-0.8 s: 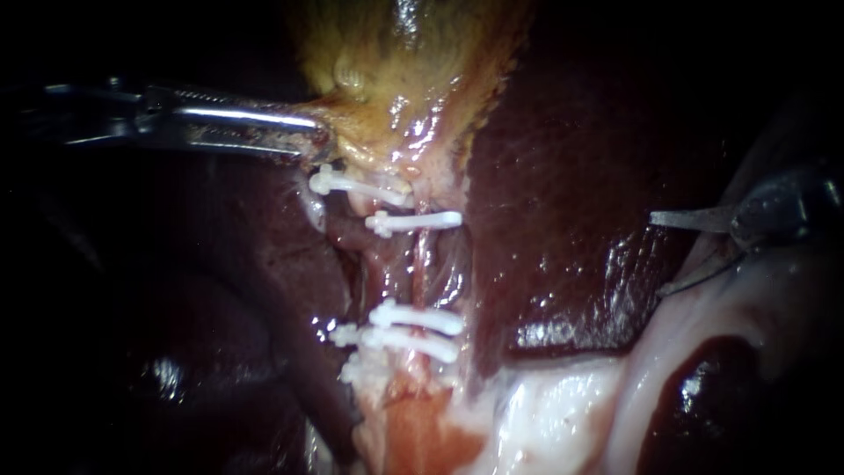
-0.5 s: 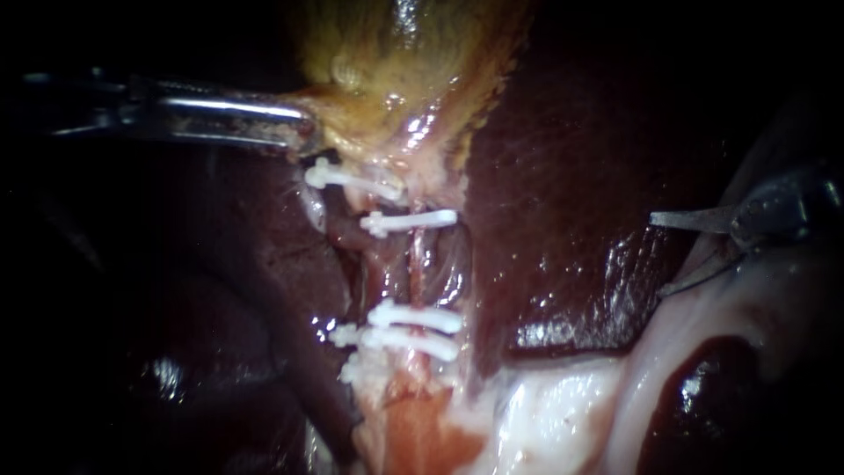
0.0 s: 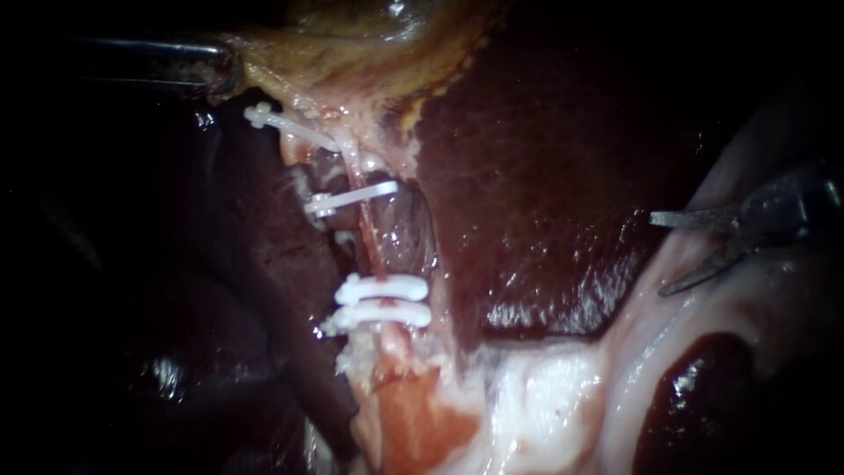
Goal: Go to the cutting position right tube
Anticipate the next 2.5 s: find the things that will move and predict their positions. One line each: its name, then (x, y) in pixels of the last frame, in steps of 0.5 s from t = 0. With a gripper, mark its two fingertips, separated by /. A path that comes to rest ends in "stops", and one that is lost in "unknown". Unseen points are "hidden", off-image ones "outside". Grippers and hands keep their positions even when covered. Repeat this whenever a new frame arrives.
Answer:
thin red tube: (372, 244) (372, 244) (372, 244) (372, 244) (371, 244) (353, 249)
right gripper: (650, 216)/(658, 293) (591, 214)/(591, 292) (467, 232)/(454, 302) (372, 219)/(351, 280) (307, 224)/(285, 282) (281, 230)/(261, 290)

